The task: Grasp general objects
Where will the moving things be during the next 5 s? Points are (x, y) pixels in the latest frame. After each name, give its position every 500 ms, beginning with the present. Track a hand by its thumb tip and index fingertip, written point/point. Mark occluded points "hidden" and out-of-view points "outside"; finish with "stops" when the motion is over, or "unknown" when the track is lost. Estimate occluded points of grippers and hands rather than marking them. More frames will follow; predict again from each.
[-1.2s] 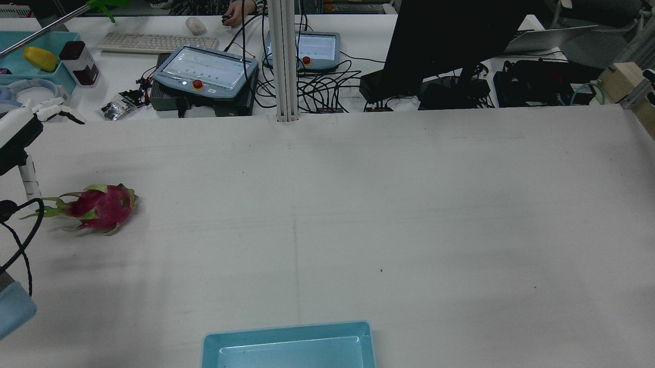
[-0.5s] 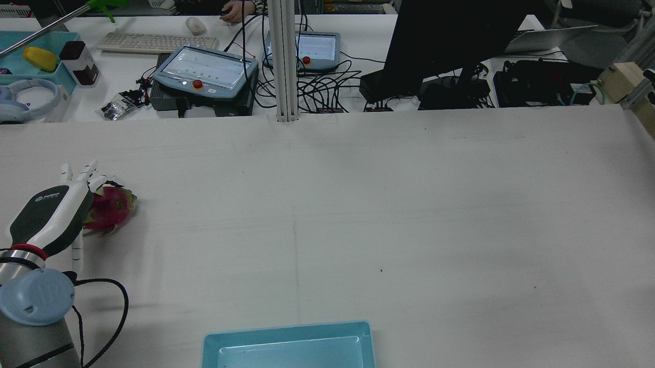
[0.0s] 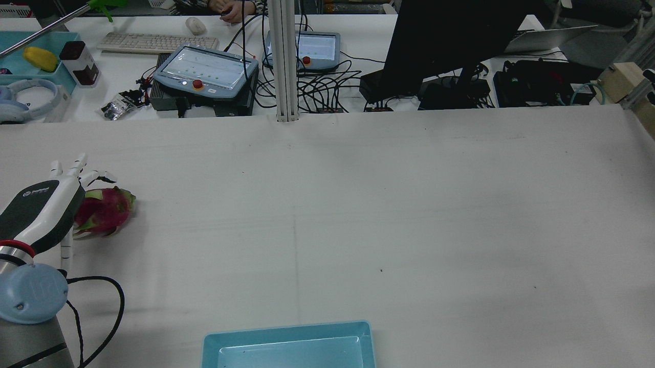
white five-fingered robot hand: (65, 274)/(116, 182) (59, 256)/(109, 169) (53, 239)/(102, 156) (50, 229)/(98, 149) outside outside (10, 211)/(69, 145) (45, 233)/(116, 170) (67, 235)/(138, 174) (72, 244)/(140, 183) (76, 251)/(143, 191)

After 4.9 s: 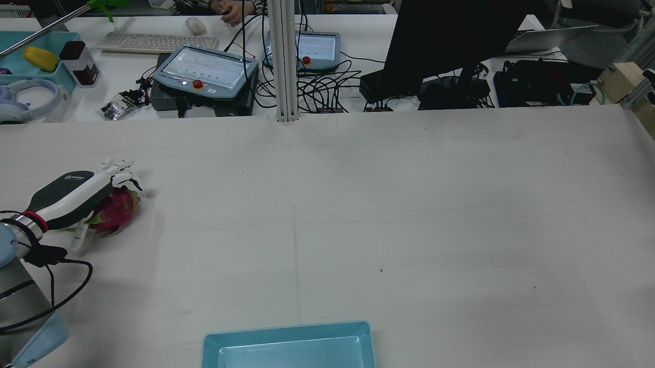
pink dragon fruit: (101, 209) (105, 209) (104, 210) (113, 211) (149, 197) (181, 190) (188, 211) (207, 253) (228, 303) (246, 346) (252, 365)
white five-fingered robot hand: (75, 250)/(142, 190) (81, 254)/(147, 194) (82, 255)/(136, 203) (82, 250)/(135, 204) (117, 230)/(159, 184) (141, 217)/(182, 170) (137, 237)/(189, 189) (148, 278)/(211, 230) (161, 326)/(234, 279) (176, 365)/(261, 325) (199, 367)/(305, 361)

